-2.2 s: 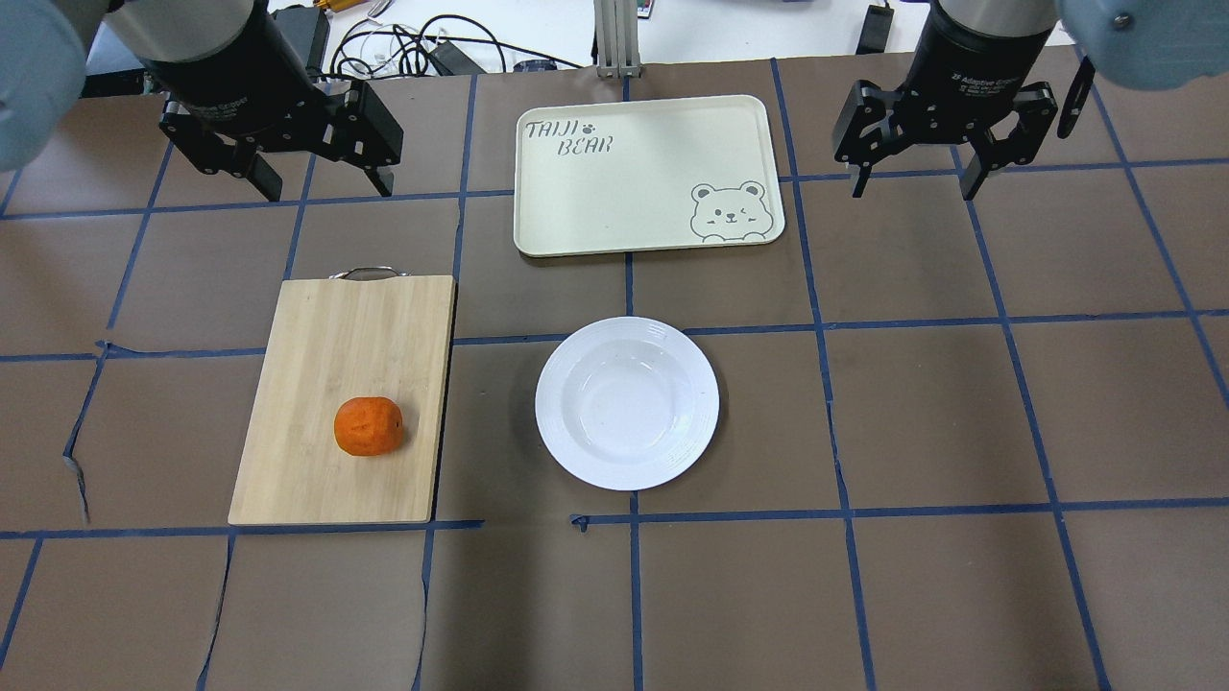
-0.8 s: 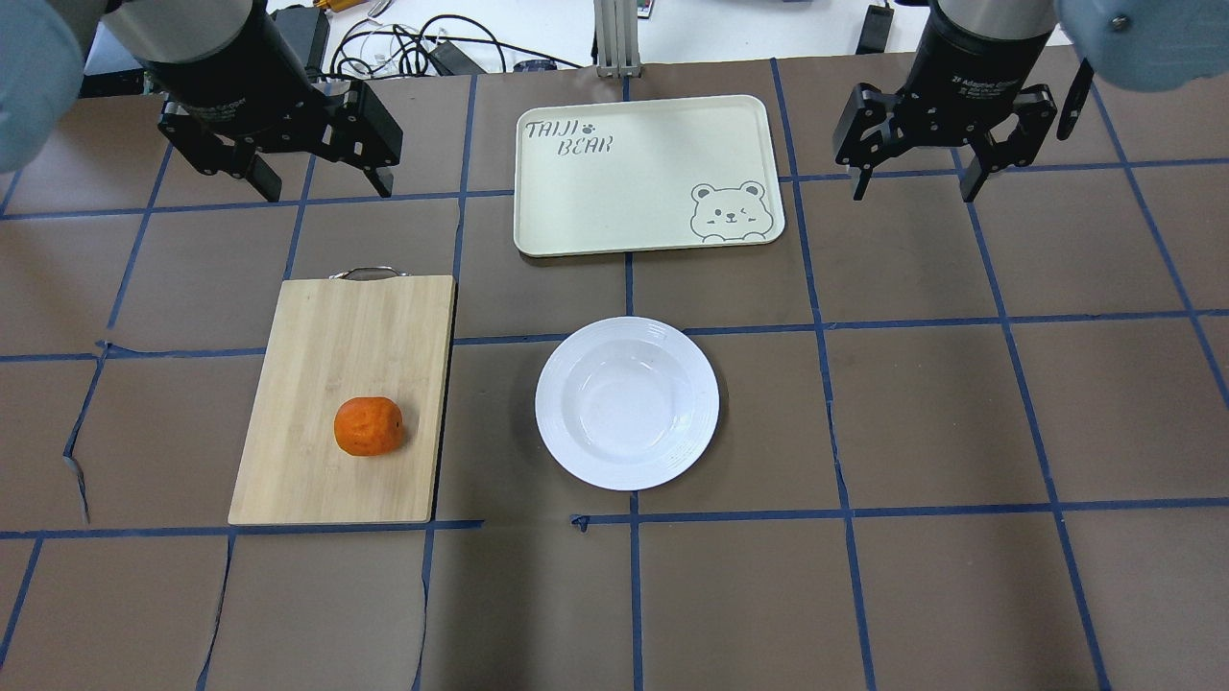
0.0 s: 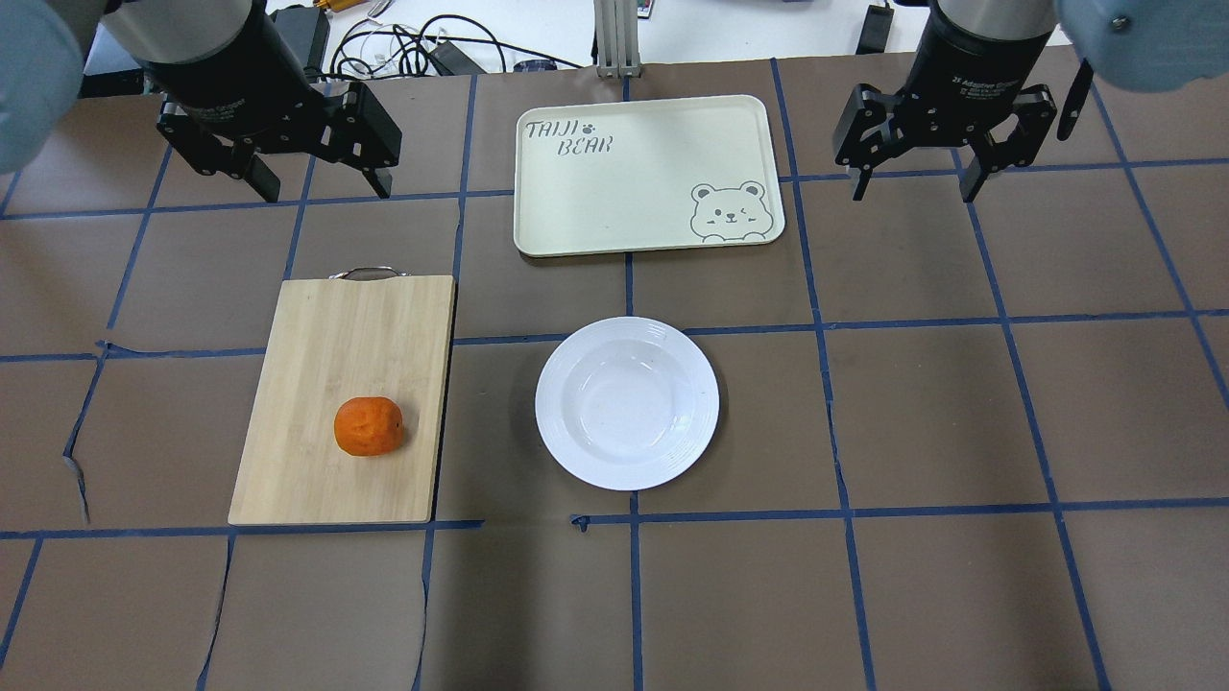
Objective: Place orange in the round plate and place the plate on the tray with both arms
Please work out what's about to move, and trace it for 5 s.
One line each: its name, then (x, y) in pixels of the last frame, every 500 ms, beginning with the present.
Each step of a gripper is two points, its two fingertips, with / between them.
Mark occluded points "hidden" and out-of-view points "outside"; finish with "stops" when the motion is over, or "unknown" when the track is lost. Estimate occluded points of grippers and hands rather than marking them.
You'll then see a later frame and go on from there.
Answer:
orange: (369, 426) (369, 426) (369, 426) (369, 426) (375, 424) (389, 418) (487, 396) (598, 389) (620, 392) (632, 397) (632, 397)
robot's left gripper: (276, 199)/(379, 194) (288, 222)/(388, 216) (321, 348)/(409, 342) (321, 434)/(399, 432) (343, 426)/(414, 425) (368, 422)/(421, 422) (466, 403)/(520, 391) (589, 396)/(639, 375) (596, 390)/(663, 363) (567, 335)/(648, 307) (517, 295)/(617, 265)
robot's right gripper: (860, 193)/(960, 195) (859, 191)/(959, 194) (861, 185)/(963, 187) (859, 185)/(960, 188) (861, 189)/(961, 191) (862, 190)/(962, 192) (863, 190)/(963, 192) (864, 190)/(964, 192) (862, 189)/(962, 192) (866, 201)/(965, 204) (844, 251)/(928, 262)

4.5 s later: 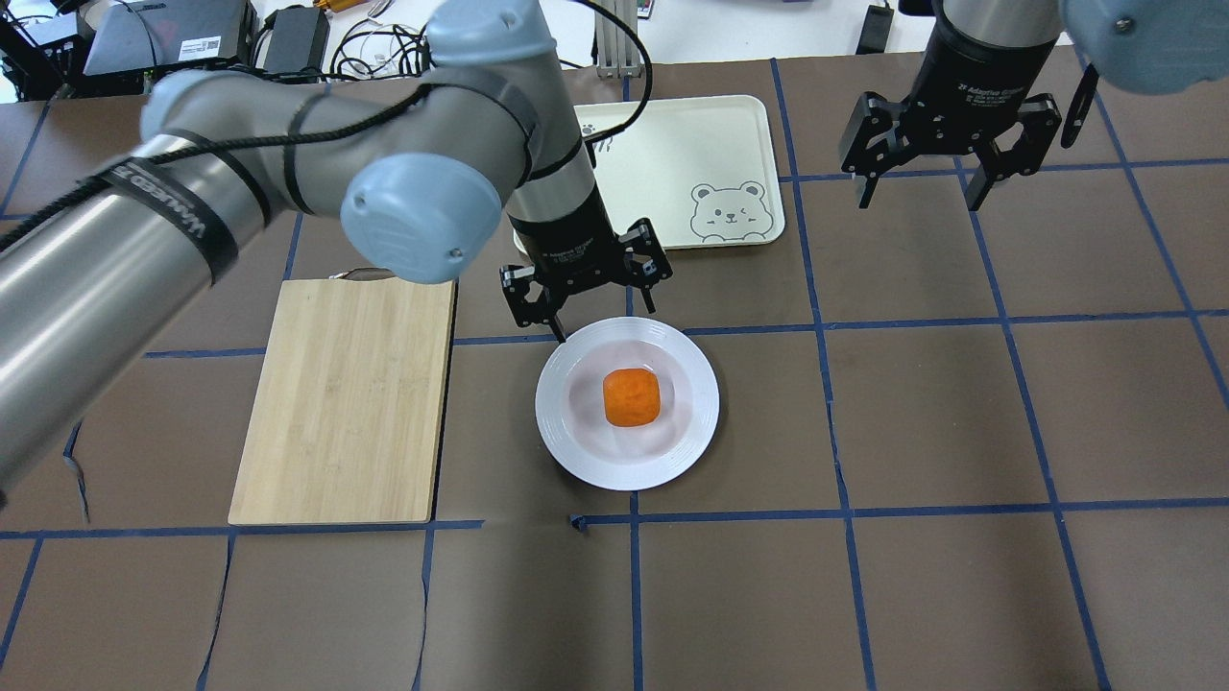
orange: (632, 397) (632, 397) (632, 397) (632, 397) (632, 397) (632, 397) (626, 377) (619, 352) (601, 296) (582, 236) (579, 167)
white round plate: (628, 403) (628, 403) (628, 403) (628, 403) (628, 403) (628, 403) (622, 393) (615, 381) (605, 327) (595, 268) (597, 198)
robot's left gripper: (566, 333)/(648, 305) (516, 294)/(615, 264) (416, 249)/(520, 233) (291, 210)/(394, 197) (271, 206)/(374, 195) stops
robot's right gripper: (867, 202)/(966, 205) (842, 252)/(926, 264) (753, 295)/(819, 313) (678, 324)/(736, 338) (652, 341)/(709, 352) (654, 348)/(701, 357) (663, 356)/(684, 361) (667, 357)/(680, 360) (658, 325)/(662, 326) (634, 264)/(638, 265) (645, 156)/(649, 156)

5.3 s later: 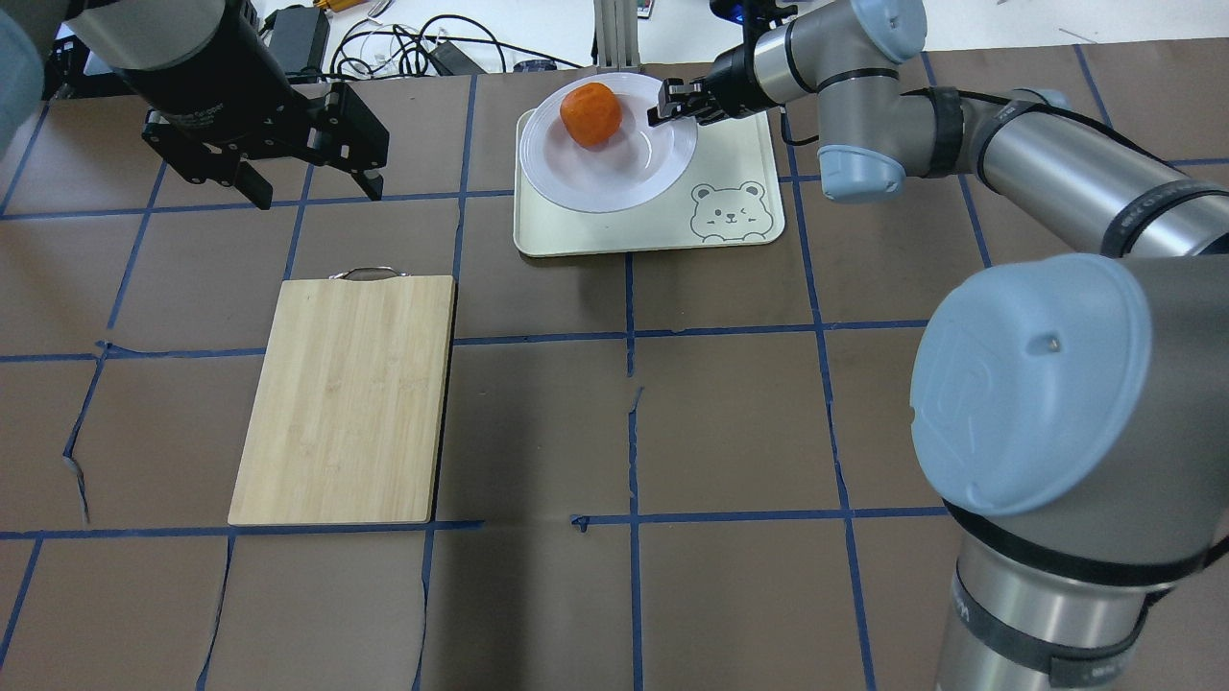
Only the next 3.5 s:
orange: (592, 113) (610, 115) (621, 134) (617, 146) stops
white round plate: (609, 142) (626, 141) (636, 158) (636, 169) stops
robot's right gripper: (654, 116)/(657, 117) (674, 118)/(677, 118) (677, 133)/(682, 134) (677, 131)/(697, 135) (703, 94)/(757, 105) (776, 119)/(847, 127) (832, 155)/(921, 158) (858, 161)/(956, 161)

